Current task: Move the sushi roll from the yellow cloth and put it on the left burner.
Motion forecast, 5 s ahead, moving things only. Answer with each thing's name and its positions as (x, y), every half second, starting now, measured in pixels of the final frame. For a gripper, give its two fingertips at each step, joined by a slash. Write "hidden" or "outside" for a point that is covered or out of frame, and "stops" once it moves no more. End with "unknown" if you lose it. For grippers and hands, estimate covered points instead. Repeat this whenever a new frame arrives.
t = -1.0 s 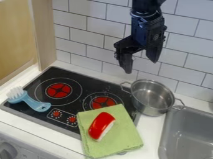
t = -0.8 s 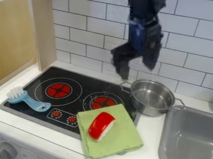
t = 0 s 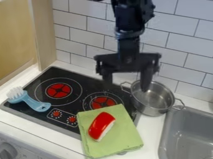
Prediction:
red and white sushi toy: (102, 126) (102, 126) (102, 126) (103, 127) (104, 128) (105, 129) (111, 120) (114, 107) (96, 91) (77, 75) (61, 64)
black robot gripper: (108, 89)/(144, 91) (88, 101)/(123, 108) (96, 111)/(127, 119) (95, 117)/(124, 125) (97, 119)/(122, 127) (99, 120)/(121, 128) (106, 112)/(127, 119) (109, 100)/(129, 108) (91, 85)/(110, 90) (73, 70)/(90, 73) (57, 59)/(74, 61)

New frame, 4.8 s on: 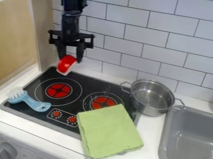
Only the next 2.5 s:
red and white sushi toy: (67, 65) (54, 64) (46, 72) (44, 75) (45, 76) (46, 76)
black robot gripper: (62, 60)/(79, 62) (50, 60)/(67, 62) (40, 67)/(57, 69) (38, 70)/(56, 71) (37, 73)/(59, 73) (36, 75)/(61, 74)

